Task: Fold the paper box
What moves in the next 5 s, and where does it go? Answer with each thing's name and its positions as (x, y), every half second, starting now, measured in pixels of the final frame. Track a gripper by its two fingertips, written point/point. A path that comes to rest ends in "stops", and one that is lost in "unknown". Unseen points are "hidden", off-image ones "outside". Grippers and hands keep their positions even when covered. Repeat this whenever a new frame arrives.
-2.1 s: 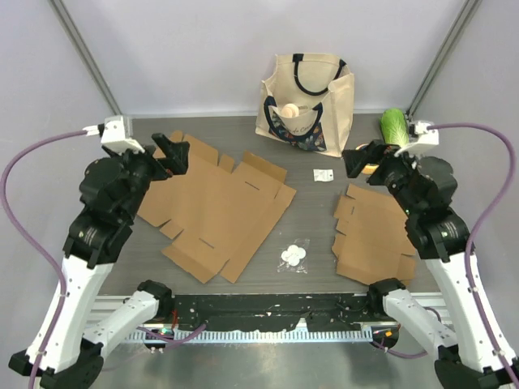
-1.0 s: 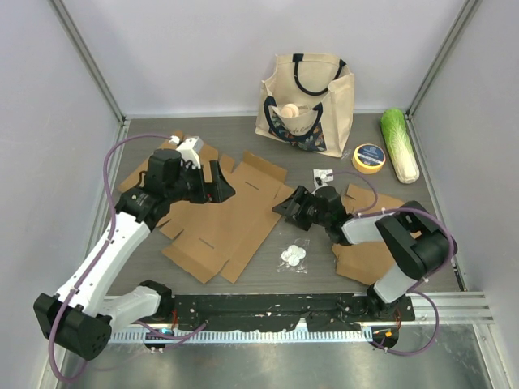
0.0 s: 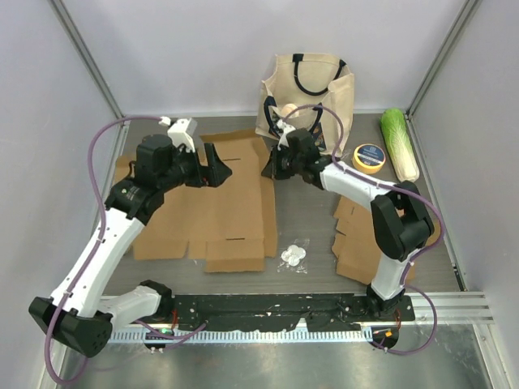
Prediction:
large brown cardboard box blank: (204, 201) (211, 206) (219, 205) (231, 195) (242, 187) (237, 197) (222, 201) (221, 193) stops
robot's left gripper: (207, 168)/(231, 170) (207, 146)/(230, 149) (198, 128)/(224, 130) (207, 125)/(219, 128) (203, 121)/(204, 121) (192, 140)/(193, 140) (174, 153)/(178, 152) (162, 161)/(183, 154) (176, 126)/(196, 120) (187, 110)/(202, 106) (195, 118)/(210, 113)
robot's right gripper: (263, 175)/(264, 175) (265, 167)/(266, 167) (262, 149)/(262, 149) (260, 144)/(260, 144) (258, 131)/(269, 125) (260, 140)/(261, 140) (247, 149)/(247, 148) (241, 137)/(242, 136) (239, 146)/(239, 145) (242, 149)/(242, 149) (242, 149)/(242, 149)

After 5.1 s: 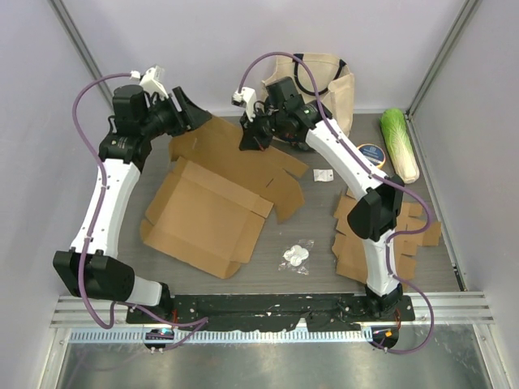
large brown cardboard box blank: (224, 194) (218, 195) (219, 197) (219, 198) (219, 198) (219, 201) (220, 206) (218, 218) (217, 222) (219, 225) (228, 217)
robot's left gripper: (197, 119)/(211, 114) (211, 126)/(223, 119) (185, 161)/(191, 160) (177, 166)/(177, 166) (169, 161)/(169, 161) (189, 177)/(190, 177) (189, 172)/(201, 162) (197, 159)/(198, 139) (194, 165)/(195, 142) (197, 156)/(198, 153) (201, 161)/(201, 161)
robot's right gripper: (240, 148)/(240, 148) (237, 150)/(237, 150) (238, 152)/(239, 151) (241, 151)/(241, 150) (240, 153)/(241, 152) (237, 153)/(237, 152) (233, 153)/(234, 152) (226, 159)/(226, 159) (227, 163)/(228, 162) (223, 163)/(224, 162) (236, 171)/(256, 160)

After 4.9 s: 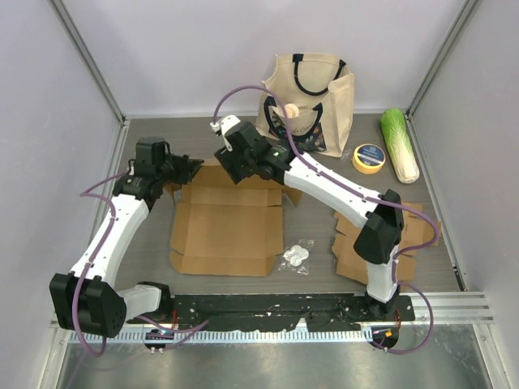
robot's left gripper: (201, 162)/(201, 161) (201, 164)/(201, 164) (201, 167)/(201, 166) (198, 172)/(200, 162) (167, 168)/(173, 163) (172, 168)/(174, 167) (161, 180)/(176, 171) (165, 192)/(178, 184) (173, 176)/(173, 176) (175, 179)/(175, 179) (180, 172)/(180, 171)
robot's right gripper: (234, 171)/(252, 157) (231, 167)/(247, 178) (238, 155)/(242, 175) (238, 161)/(239, 171) (243, 157)/(244, 167) (242, 157)/(243, 167) (241, 159)/(243, 169) (242, 159)/(244, 168) (238, 159)/(242, 166) (236, 161)/(241, 166) (233, 159)/(239, 164)

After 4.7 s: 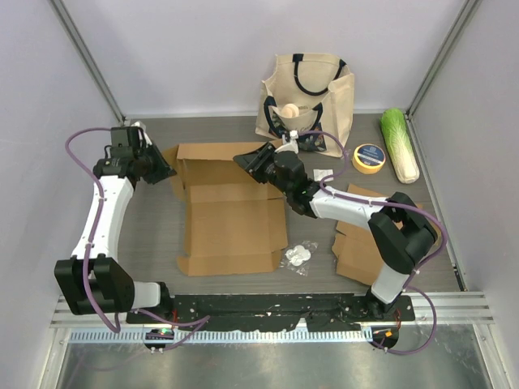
large brown cardboard box blank: (232, 208) (235, 209) (235, 208) (239, 214) (242, 218) (244, 212) (242, 215) (248, 209) (247, 201) (245, 197) (244, 194)
clear bag of white discs: (298, 256) (298, 256) (298, 256) (301, 257) (305, 256) (313, 251) (312, 251) (317, 246) stops
robot's left gripper: (175, 172)/(176, 172) (182, 174)/(182, 174) (182, 177)/(182, 177) (180, 183)/(181, 182) (184, 185)/(185, 184) (186, 186)/(186, 186) (185, 182)/(185, 182) (187, 188)/(187, 188) (185, 188)/(188, 186) (169, 197)/(181, 189) (175, 201)/(194, 188)
robot's right gripper: (234, 159)/(240, 164) (233, 161)/(238, 165) (229, 164)/(234, 168) (222, 186)/(239, 184) (206, 233)/(221, 220) (199, 225)/(201, 223) (193, 223)/(194, 222) (212, 215)/(221, 211) (220, 227)/(228, 224) (222, 219)/(225, 220) (221, 218)/(223, 219)

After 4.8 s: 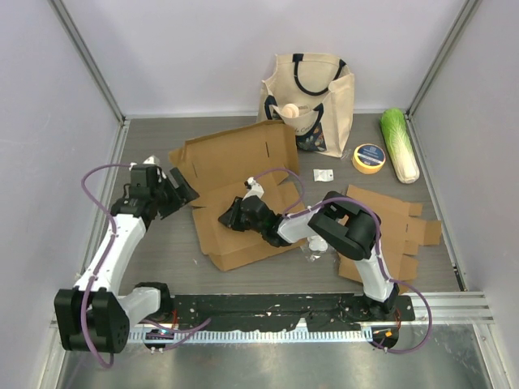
large brown cardboard box blank: (244, 194) (245, 194) (245, 194) (245, 194) (245, 197) (247, 200) (253, 209) (250, 198) (254, 199) (257, 203) (241, 185)
clear bag of white discs: (318, 244) (318, 244) (318, 244) (318, 244) (318, 244) (319, 245) (326, 254) (326, 253) (327, 253) (334, 251) (334, 250)
robot's left gripper: (177, 207)/(197, 194) (176, 187)/(188, 180) (176, 182)/(186, 178) (181, 183)/(181, 183) (182, 187)/(182, 187) (184, 188)/(184, 188) (186, 194)/(187, 193) (184, 187)/(184, 186) (188, 180)/(188, 180) (194, 186)/(194, 185) (169, 155)/(169, 154)
robot's right gripper: (221, 218)/(224, 219) (220, 218)/(223, 218) (220, 218)/(223, 218) (221, 200)/(232, 203) (222, 140)/(237, 154) (221, 129)/(229, 142) (236, 152)/(236, 153) (230, 141)/(231, 142) (239, 147)/(239, 148) (245, 153)/(245, 154) (228, 132)/(228, 132)

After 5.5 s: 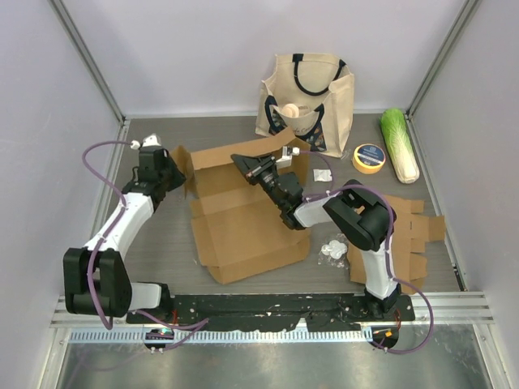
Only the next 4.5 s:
large brown cardboard box blank: (247, 205) (251, 218) (252, 219) (252, 219) (252, 217) (254, 215) (260, 211) (262, 217) (263, 221) (263, 221)
robot's left gripper: (182, 176)/(183, 176) (184, 196)/(187, 195) (193, 197)/(195, 196) (176, 206)/(187, 198) (169, 208)/(182, 198) (183, 201)/(184, 201) (201, 208)/(202, 208) (215, 208)/(216, 207) (198, 204)/(211, 200) (193, 206)/(207, 202)
robot's right gripper: (231, 157)/(231, 158) (233, 171)/(234, 172) (235, 175)/(235, 175) (234, 173)/(234, 174) (234, 169)/(234, 169) (234, 165)/(234, 165) (236, 163)/(237, 164) (248, 171)/(248, 172) stops

